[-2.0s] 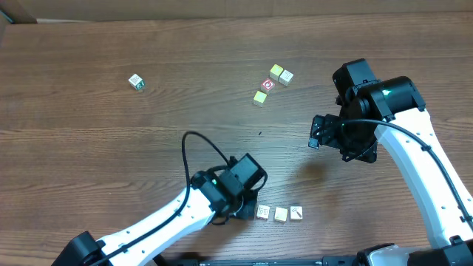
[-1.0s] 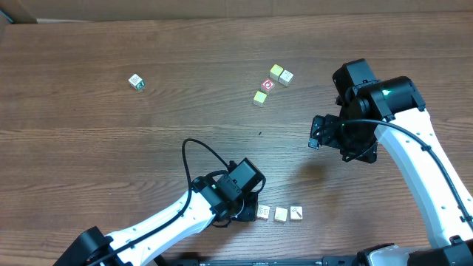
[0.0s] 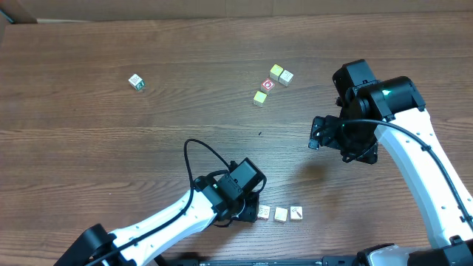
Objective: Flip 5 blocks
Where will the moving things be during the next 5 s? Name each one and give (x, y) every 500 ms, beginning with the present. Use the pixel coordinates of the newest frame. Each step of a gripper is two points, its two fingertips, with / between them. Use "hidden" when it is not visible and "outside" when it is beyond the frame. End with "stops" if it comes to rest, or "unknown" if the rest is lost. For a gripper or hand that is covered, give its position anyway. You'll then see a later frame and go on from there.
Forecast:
yellow-green topped block: (259, 98) (259, 98) (259, 98) hidden hidden hidden hidden (245, 107) hidden hidden hidden
robot's left gripper: (242, 209)/(254, 210) (244, 194)/(256, 195) (234, 117)/(247, 116) (248, 99)/(262, 103) (254, 95)/(267, 101) (257, 101)/(265, 105) (259, 98)/(267, 101) (253, 101)/(257, 102) (235, 108)/(239, 109) (213, 97)/(217, 98) (206, 146)/(209, 146)

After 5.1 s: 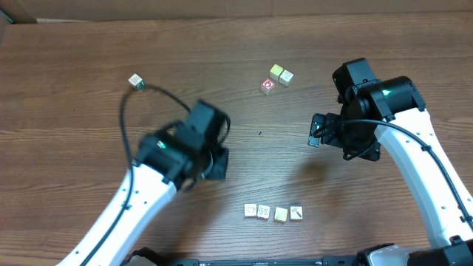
robot's left gripper: (211, 161)/(215, 162) (229, 213)/(232, 213) (232, 213)/(235, 213) (236, 207)/(239, 207) (237, 209)/(240, 209) (233, 210)/(243, 210) (234, 207)/(246, 207) (230, 200)/(243, 200) (221, 195)/(224, 196) (221, 205)/(221, 205) (222, 205)/(223, 205)
robot's right gripper: (313, 143)/(353, 153) (313, 143)/(353, 153) (313, 144)/(353, 155) (314, 145)/(354, 155) (314, 145)/(354, 155) (314, 145)/(354, 155) (314, 145)/(354, 155) (313, 144)/(353, 154) (329, 170)/(336, 172) (316, 207)/(320, 208) (301, 210)/(305, 212)

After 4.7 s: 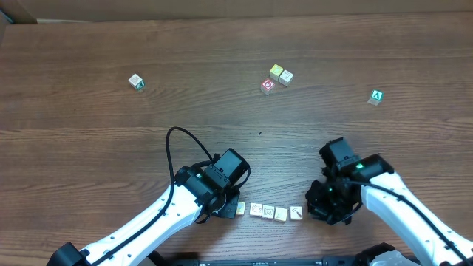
robot's right gripper: (308, 215)/(311, 217) (298, 201)/(301, 203) (300, 202)/(303, 204) (301, 204)/(304, 206) (301, 207)/(304, 209) (298, 210)/(300, 211) (317, 209)/(318, 209) (304, 220)/(306, 220) (305, 222)/(306, 222) (302, 219)/(303, 220) (300, 218)/(302, 219)

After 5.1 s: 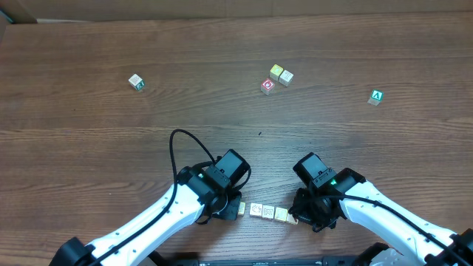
robot's left gripper: (224, 207)/(224, 207) (227, 209)/(227, 209) (233, 208)/(233, 208) (235, 207)/(235, 207) (232, 204)/(232, 204) (234, 202)/(234, 202) (236, 202)/(236, 202) (236, 202)/(236, 202) (235, 200)/(235, 200) (232, 198)/(233, 198) (234, 192)/(234, 192)
robot's right gripper: (300, 218)/(302, 219) (300, 218)/(302, 219) (300, 219)/(301, 219) (298, 218)/(300, 219) (299, 219)/(300, 220) (298, 221)/(299, 221) (298, 222)/(299, 222) (298, 223)/(298, 223) (295, 224)/(296, 225) (292, 226)/(292, 226) (291, 228)/(291, 228)

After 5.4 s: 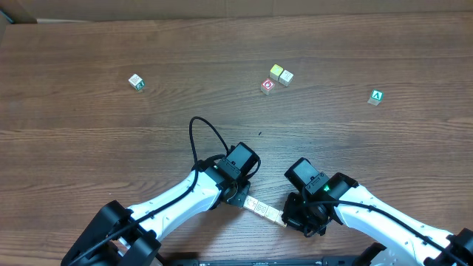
white block with hammer picture: (282, 219) (281, 219) (281, 219) (282, 219) (279, 221) (276, 223) (275, 225) stops
robot's right gripper: (289, 226)/(289, 226) (287, 225)/(287, 225) (287, 225)/(287, 225) (288, 225)/(288, 225) (284, 229)/(284, 229) (283, 231)/(283, 231) (281, 233)/(281, 233) (279, 233)/(279, 233) stops

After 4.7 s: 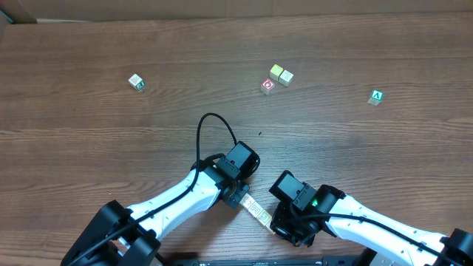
yellow-green topped block: (238, 193) (239, 191) (240, 190) (241, 188) (243, 188) (243, 188) (244, 187) (245, 186) (246, 185) (247, 184) hidden
white block with red drawing: (247, 201) (248, 200) (249, 199) (249, 198) (250, 197) (250, 197) (251, 197) (252, 196) (252, 195) (253, 194) (255, 192)
robot's left gripper: (230, 187)/(230, 187) (232, 185)/(232, 185) (232, 183)/(232, 184) (233, 182)/(233, 182) (235, 181)/(235, 181) (236, 180)/(237, 180) (237, 180)/(237, 180) (239, 178)/(240, 178) stops

